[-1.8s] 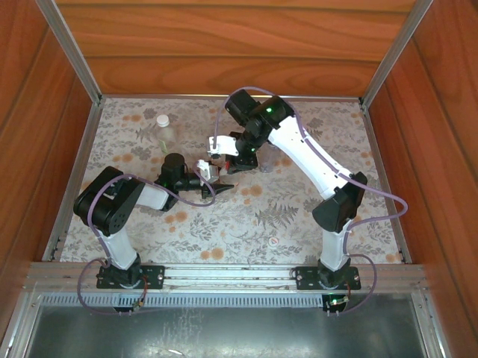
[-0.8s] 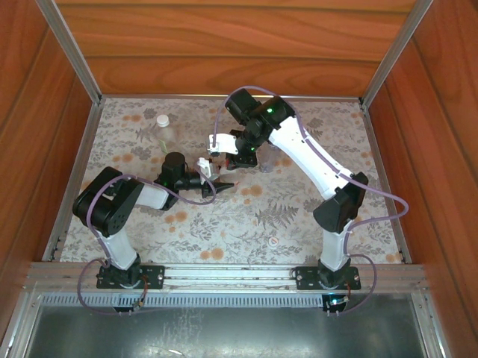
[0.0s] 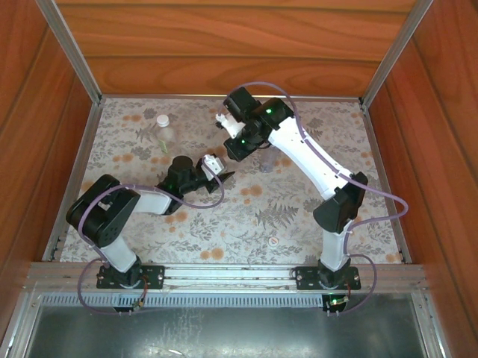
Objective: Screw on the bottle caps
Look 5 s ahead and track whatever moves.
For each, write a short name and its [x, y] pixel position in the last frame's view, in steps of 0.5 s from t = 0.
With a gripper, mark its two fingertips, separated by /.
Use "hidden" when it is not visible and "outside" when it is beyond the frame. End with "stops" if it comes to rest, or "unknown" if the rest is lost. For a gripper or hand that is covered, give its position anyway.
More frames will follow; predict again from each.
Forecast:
clear bottle with red label: [226, 164] [226, 164] [227, 170] [229, 175] [230, 176] [230, 172] [230, 173] [230, 176] [231, 179] [231, 178] [231, 173]
robot's left gripper: [227, 160]/[233, 171] [227, 160]/[233, 171] [229, 165]/[233, 177] [233, 175]/[235, 187] [234, 175]/[236, 188] [231, 168]/[235, 179] [230, 166]/[234, 177] [234, 175]/[236, 187] [234, 177]/[236, 189] [234, 177]/[236, 189] [233, 170]/[236, 181]
robot's right gripper: [230, 158]/[237, 153] [232, 158]/[242, 156] [232, 174]/[245, 157] [237, 178]/[236, 161] [235, 176]/[234, 167] [234, 167]/[238, 159] [229, 163]/[243, 157] [238, 177]/[241, 158] [238, 181]/[237, 167] [238, 178]/[237, 169] [236, 168]/[241, 162]

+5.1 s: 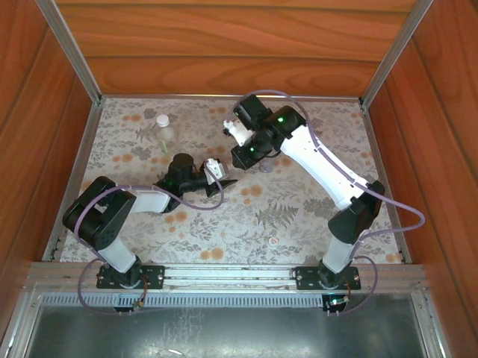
clear bottle with red label: [231, 172] [231, 172] [230, 175] [230, 176] [228, 174] [227, 180] [228, 188] [228, 197] [228, 200] stops
red bottle cap: hidden hidden [238, 169] [238, 169] [236, 165] [236, 170] [237, 178] [238, 186] [238, 190] stops
robot's left gripper: [232, 169]/[236, 180] [232, 168]/[236, 180] [232, 173]/[235, 185] [232, 175]/[235, 186] [229, 172]/[233, 184] [212, 158]/[219, 168] [213, 170]/[219, 181] [228, 195]/[229, 207] [229, 202]/[229, 214] stops
robot's right gripper: [235, 165]/[242, 161] [232, 168]/[250, 160] [245, 182]/[247, 163] [238, 177]/[236, 164] [237, 173]/[236, 164] [225, 158]/[232, 155] [234, 170]/[248, 156] [245, 195]/[243, 176] [241, 196]/[239, 181] [240, 200]/[237, 187] [239, 199]/[236, 188]

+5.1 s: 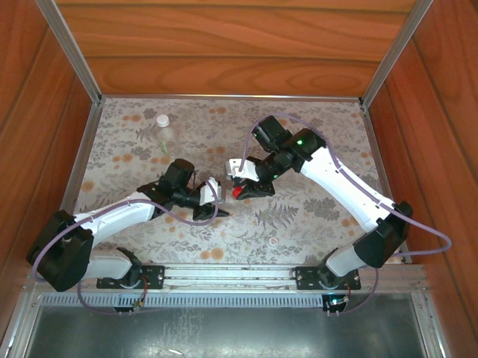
clear bottle with red label: [228, 202] [225, 193] [222, 181] [219, 168] [221, 179] [227, 188] [228, 189] [226, 181] [221, 171] stops
red bottle cap: [238, 192] [236, 184] [233, 174] [231, 163] [228, 170] [228, 175] [229, 175] [229, 167] [227, 159] hidden hidden
robot's left gripper: [229, 202]/[228, 214] [225, 194]/[226, 206] [213, 166]/[219, 178] [209, 157]/[215, 167] [218, 172]/[223, 183] [233, 189]/[233, 201] [233, 190]/[233, 202] [230, 183]/[232, 194] [220, 170]/[226, 179] [216, 162]/[223, 171] [222, 164]/[227, 173]
robot's right gripper: [239, 199]/[236, 188] [237, 195]/[236, 186] [228, 168]/[234, 165] [228, 158]/[234, 161] [229, 164]/[239, 153] [229, 178]/[227, 162] [228, 181]/[225, 171] [227, 176]/[226, 168] [222, 162]/[227, 156] [227, 151]/[235, 149] [226, 147]/[239, 139]

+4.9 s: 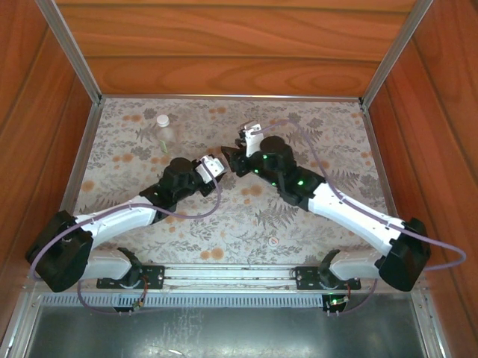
clear bottle with red label: [220, 165] [229, 178] [229, 179] [225, 167] [224, 165] [226, 166] [226, 169] [225, 165] [215, 148] [212, 138] [212, 139]
red bottle cap: hidden [231, 163] [230, 162] [229, 152] [230, 150] [233, 149] [233, 152] [232, 149] [217, 131] [211, 120] [211, 122]
robot's left gripper: [219, 161]/[225, 170] [231, 177]/[234, 187] [233, 182]/[235, 192] [223, 165]/[229, 174] [218, 160]/[230, 176] [223, 163]/[234, 184] [227, 169]/[234, 183] [226, 168]/[232, 180] [209, 149]/[219, 158] [209, 136]/[220, 142] [211, 138]/[221, 144]
robot's right gripper: [224, 148]/[237, 141] [230, 159]/[236, 145] [226, 167]/[227, 160] [221, 155]/[226, 149] [222, 152]/[228, 147] [228, 152]/[232, 146] [227, 156]/[231, 150] [226, 155]/[234, 144] [230, 150]/[249, 132] [226, 157]/[244, 142] [210, 132]/[226, 124]

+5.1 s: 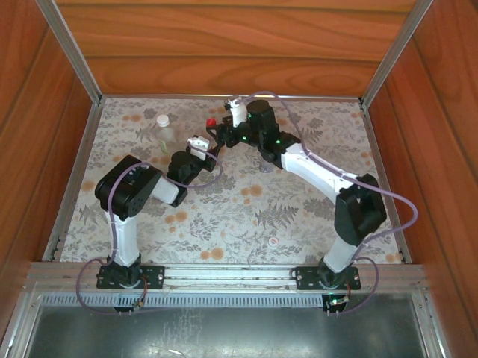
purple-tinted clear bottle: [269, 156] [269, 156] [269, 156] [269, 156] [269, 156] [269, 156] [269, 156] [269, 156] [268, 157] [264, 160] [249, 172]
robot's left gripper: [211, 138]/[222, 144] [211, 138]/[223, 145] [208, 136]/[226, 146] [201, 141]/[223, 153] [200, 150]/[222, 164] [240, 150]/[258, 169] [259, 146]/[275, 163] [268, 146]/[279, 160] [269, 147]/[278, 158] [265, 152]/[273, 163] [250, 167]/[257, 178]
robot's right gripper: [207, 130]/[222, 121] [206, 128]/[214, 123] [207, 127]/[213, 123] [202, 129]/[216, 118] [216, 126]/[236, 114] [255, 143]/[279, 134] [277, 158]/[302, 148] [279, 162]/[305, 152] [280, 162]/[305, 153] [276, 172]/[303, 161] [269, 188]/[294, 182]

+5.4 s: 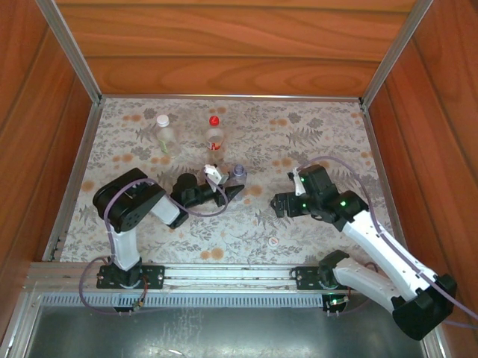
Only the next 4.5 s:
robot's right gripper: [272, 203]/[297, 200] [270, 224]/[291, 219] [267, 238]/[282, 234] [268, 244]/[281, 240] [270, 244]/[279, 241] [268, 241]/[277, 238] [254, 215]/[264, 212] [249, 184]/[259, 180] [235, 171]/[243, 166] [232, 178]/[240, 172]

